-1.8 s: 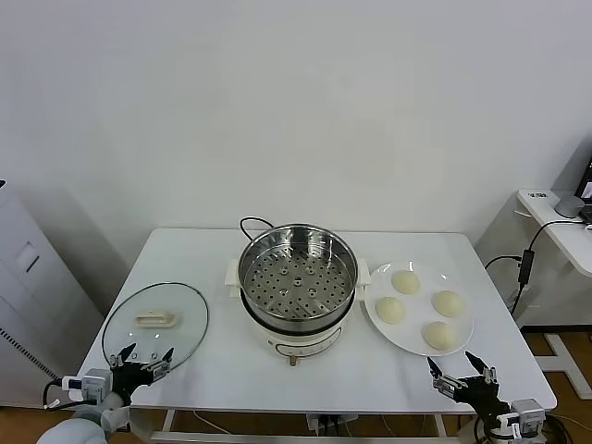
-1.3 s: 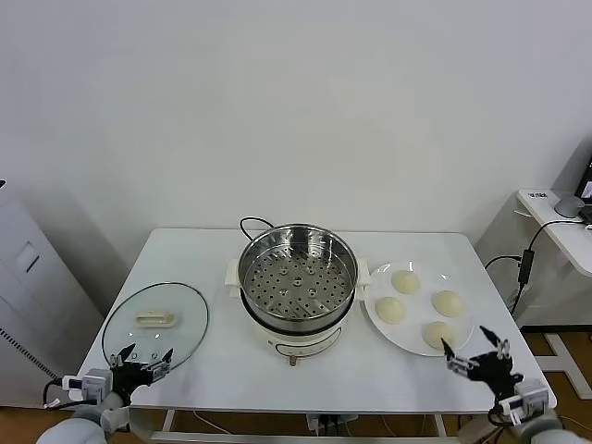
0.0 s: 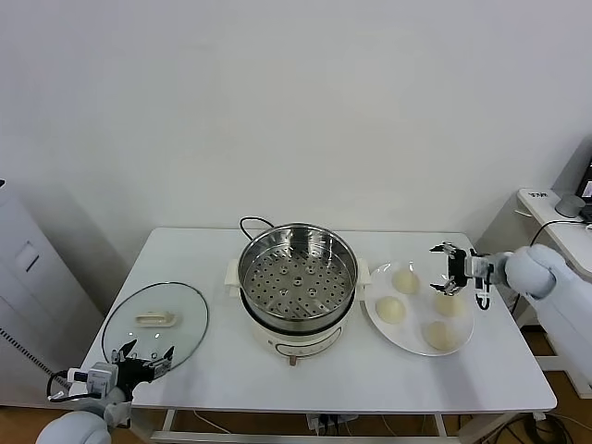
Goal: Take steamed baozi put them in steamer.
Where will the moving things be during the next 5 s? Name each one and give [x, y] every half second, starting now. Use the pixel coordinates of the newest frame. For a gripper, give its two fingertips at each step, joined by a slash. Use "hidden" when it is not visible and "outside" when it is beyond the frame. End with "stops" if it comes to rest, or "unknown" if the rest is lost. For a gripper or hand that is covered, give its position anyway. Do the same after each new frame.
white baozi: [405, 282] [405, 282] [405, 282] [405, 282] [404, 281] [383, 242] [350, 219] [316, 228] [308, 243] [301, 252] [297, 257]
robot's right gripper: [433, 253]/[433, 285] [417, 259]/[423, 289] [410, 265]/[417, 293] [403, 271]/[408, 290] [405, 273]/[409, 285] [392, 231]/[397, 244] [332, 209]/[343, 220] [310, 229]/[324, 235] [302, 248]/[316, 251] [295, 257]/[310, 260] [288, 247]/[319, 254]

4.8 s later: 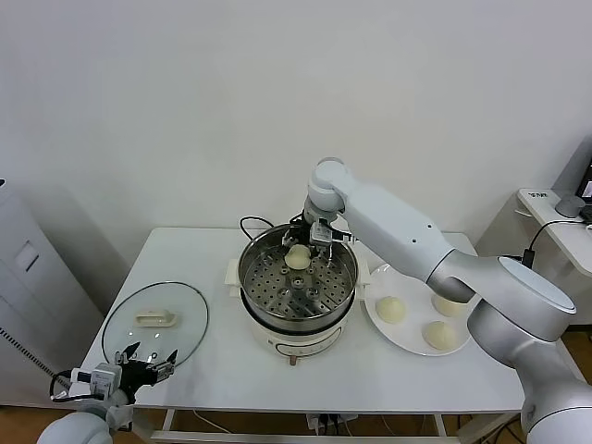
white baozi: [390, 310] [390, 310] [390, 310] [390, 310] [390, 309] [390, 309] [389, 308] [387, 286] [368, 245] [330, 236] [291, 257]
robot's right gripper: [287, 254]/[313, 260] [309, 230]/[342, 241] [376, 231]/[405, 255] [398, 258]/[416, 286] [395, 283]/[409, 311] [390, 294]/[401, 321] [389, 303]/[395, 319] [393, 276]/[399, 291] [371, 231]/[376, 246] [323, 225]/[325, 241] [287, 251]/[286, 266]

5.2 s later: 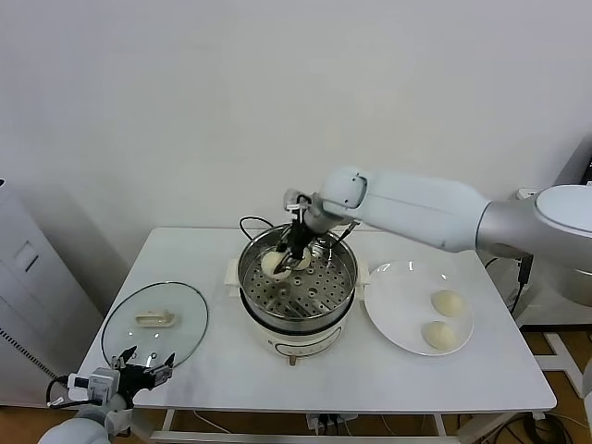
white baozi: [276, 265] [268, 277] stops
white baozi: [440, 335] [440, 335] [440, 335] [440, 335] [440, 335] [440, 335] [440, 335] [440, 335] [440, 335] [409, 281] [358, 263]
robot's right gripper: [280, 260]/[278, 276] [274, 268]/[271, 290] [305, 245]/[305, 276] [392, 235]/[399, 266] [428, 268]/[441, 300] [431, 295]/[448, 326] [434, 311]/[450, 342] [437, 322]/[450, 347] [440, 327]/[449, 345] [408, 271]/[418, 289] [349, 230]/[364, 246]

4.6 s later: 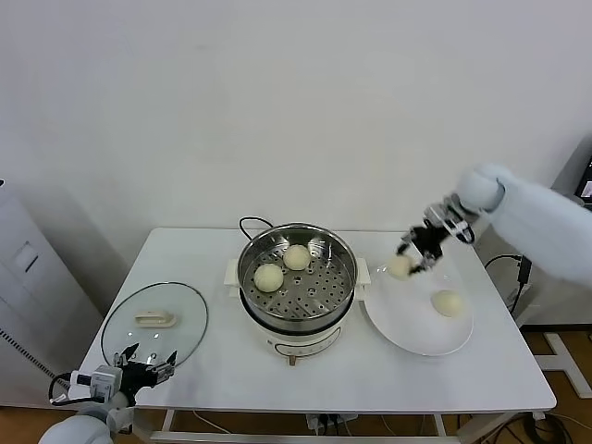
white baozi: [401, 267] [348, 262] [309, 273] [297, 299] [294, 305] stops
robot's right gripper: [397, 255]/[408, 272] [337, 234]/[353, 248] [297, 273]/[318, 279] [288, 302]/[310, 303] [282, 297]/[318, 299] [330, 245]/[363, 259] [408, 236]/[432, 262] [436, 265]/[456, 293] [444, 281]/[461, 309] [446, 293]/[459, 317] [447, 294]/[455, 312]

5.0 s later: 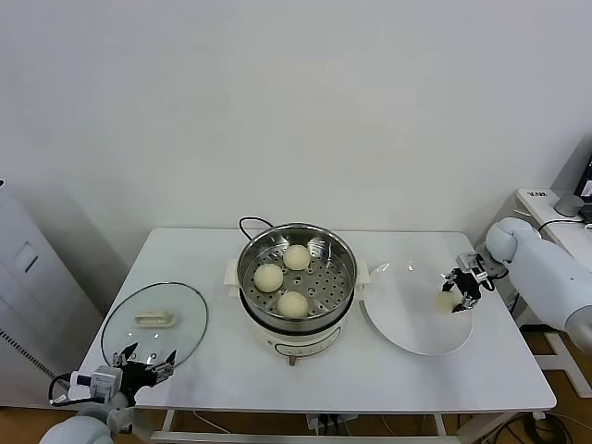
white baozi: [449, 301] [416, 260] [376, 236] [338, 245] [327, 264] [328, 275] stops
robot's left gripper: [137, 346]/[173, 352] [136, 346]/[173, 352] [137, 345]/[174, 351] [136, 345]/[173, 350] [135, 345]/[172, 351] [134, 347]/[170, 352] [133, 346]/[170, 351] [135, 340]/[172, 345] [131, 329]/[168, 334] [109, 312]/[144, 328] [125, 304]/[145, 327]
robot's right gripper: [447, 294]/[455, 312] [428, 253]/[435, 271] [377, 222]/[381, 242] [341, 238]/[342, 258] [334, 257]/[335, 277] [334, 264]/[335, 288] [334, 239]/[331, 269] [345, 204]/[330, 228] [382, 194]/[355, 208] [428, 236]/[397, 242] [454, 280]/[421, 281]

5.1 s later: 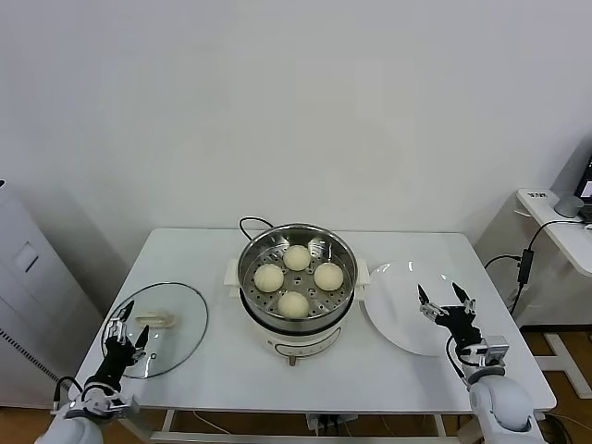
glass lid with cream handle: [155, 329] [155, 329] [155, 329] [149, 325] [141, 300] [149, 266] [195, 258] [240, 258] [272, 260] [289, 264] [296, 267]
robot's left gripper: [129, 303]/[146, 327] [141, 301]/[148, 324] [150, 295]/[153, 317] [149, 293]/[151, 306] [140, 281]/[140, 283] [137, 238]/[138, 240] [188, 228]/[189, 230] [235, 225]/[235, 227] [269, 229]/[270, 231] [287, 233]/[287, 235] [296, 235]/[296, 237]
robot's right gripper: [456, 285]/[424, 286] [456, 296]/[424, 296] [453, 301]/[421, 302] [450, 303]/[418, 303] [451, 299]/[420, 300] [453, 293]/[421, 294] [455, 291]/[423, 292] [454, 290]/[422, 291] [452, 291]/[420, 293] stops

